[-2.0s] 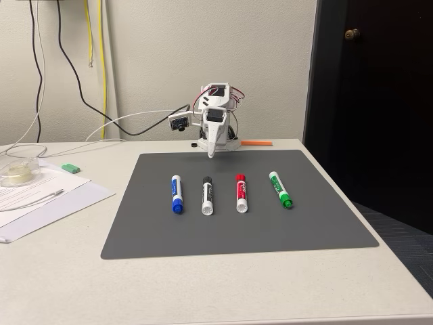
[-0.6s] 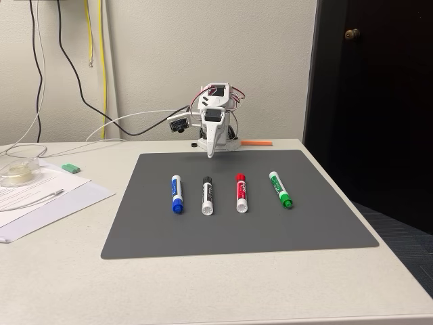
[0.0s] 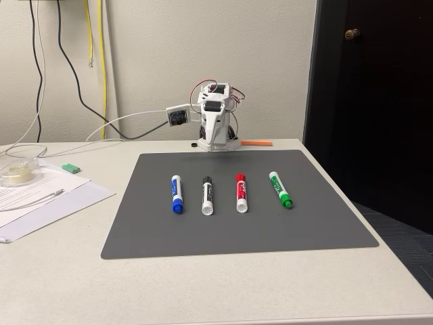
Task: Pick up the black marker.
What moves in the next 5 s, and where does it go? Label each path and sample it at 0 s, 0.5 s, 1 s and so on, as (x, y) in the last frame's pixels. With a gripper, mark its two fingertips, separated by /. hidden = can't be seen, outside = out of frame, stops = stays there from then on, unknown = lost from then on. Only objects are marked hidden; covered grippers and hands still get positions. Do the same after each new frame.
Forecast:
gripper: (208, 144)/(209, 144) (206, 125)/(207, 127) (205, 116)/(208, 119) (226, 139)/(231, 137) (213, 160)/(237, 161) (195, 177)/(224, 179) (202, 181)/(229, 179) (203, 187)/(230, 185) (204, 192)/(227, 190) (204, 193)/(213, 191) (204, 192)/(217, 190)

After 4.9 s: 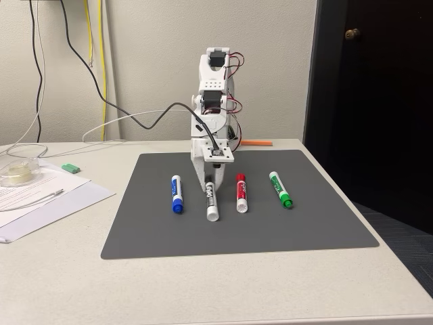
black marker: (211, 198) (217, 200) (216, 200) (216, 199) (215, 199) (214, 197) (213, 190) (212, 178) (213, 151) (214, 135) (214, 135)
gripper: (204, 192)/(216, 190) (204, 192)/(221, 190) (205, 192)/(220, 190) (206, 193)/(219, 191) (206, 194)/(218, 191) (206, 192)/(217, 190) (206, 184)/(217, 183) (207, 172)/(219, 172) (211, 146)/(222, 146) (213, 132)/(225, 133) (213, 132)/(225, 133)

